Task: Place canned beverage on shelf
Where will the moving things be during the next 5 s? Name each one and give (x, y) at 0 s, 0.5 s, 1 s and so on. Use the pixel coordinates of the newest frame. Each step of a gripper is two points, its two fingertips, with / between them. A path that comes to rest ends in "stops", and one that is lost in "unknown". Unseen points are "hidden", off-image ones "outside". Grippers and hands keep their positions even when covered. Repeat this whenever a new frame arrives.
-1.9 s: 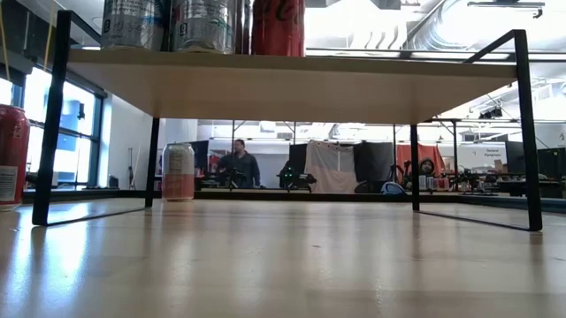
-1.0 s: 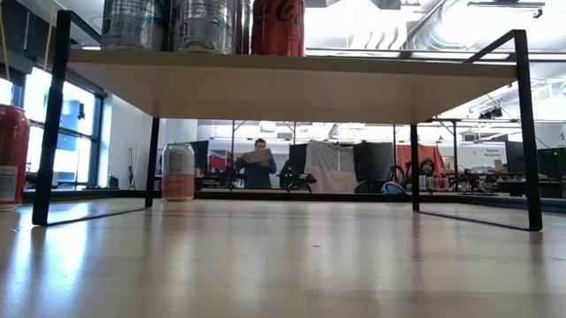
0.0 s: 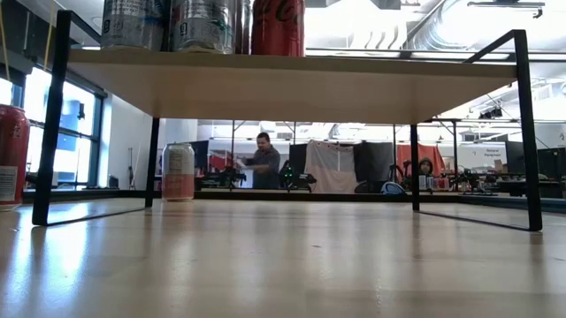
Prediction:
red Star Wars Coke Zero can: (9, 157) (9, 157) (9, 157) (9, 157) (9, 157) (10, 157) (8, 150) (3, 133) hidden hidden hidden
left gripper: outside outside outside outside (33, 87)/(0, 81) (26, 115)/(0, 110) (19, 128)/(0, 121) (8, 124)/(0, 116) outside outside outside

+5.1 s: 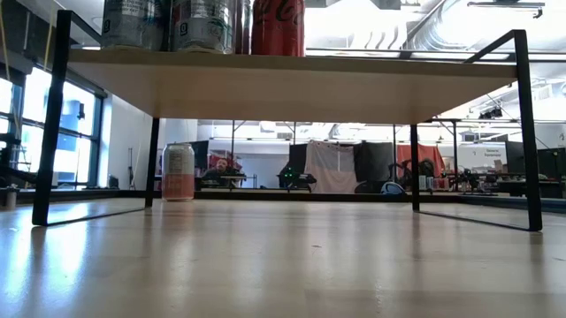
red Star Wars Coke Zero can: hidden hidden hidden (5, 99) (7, 112) (7, 115) (7, 115) (7, 115) (13, 118) (28, 123) (32, 124)

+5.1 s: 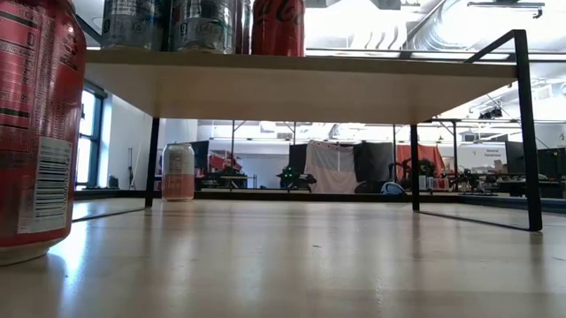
red Star Wars Coke Zero can: (32, 124) (61, 130) (88, 132) (93, 133) (93, 133) (87, 133) (65, 135) (116, 129) (261, 119) (361, 118) (340, 125)
right gripper: outside outside outside outside (203, 54)/(190, 0) (163, 63)/(129, 0) (109, 41)/(60, 0) (106, 34)/(58, 0) outside outside outside

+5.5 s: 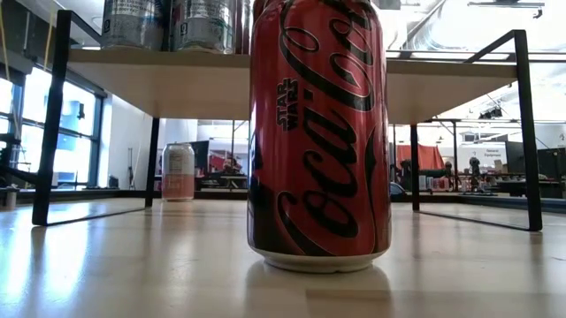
red Star Wars Coke Zero can: (318, 133) (275, 134) (253, 135) (250, 135) (250, 135) (256, 135) (270, 133) (202, 146) (178, 150) stops
right gripper: outside (341, 100)/(314, 19) (371, 96)/(351, 8) outside outside outside outside outside outside (339, 34)/(296, 0) outside

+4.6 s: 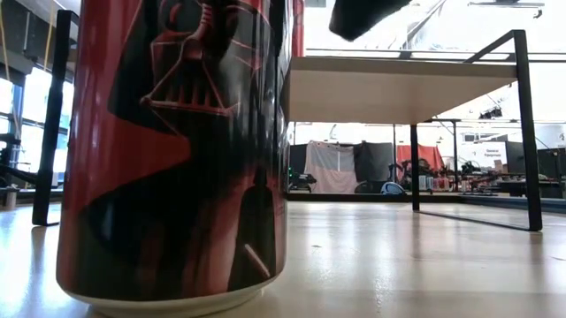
red Star Wars Coke Zero can: (178, 150) (181, 147) (196, 142) (204, 144) (204, 152) (203, 155) (197, 155) (201, 154) (226, 149) (251, 143) (251, 143)

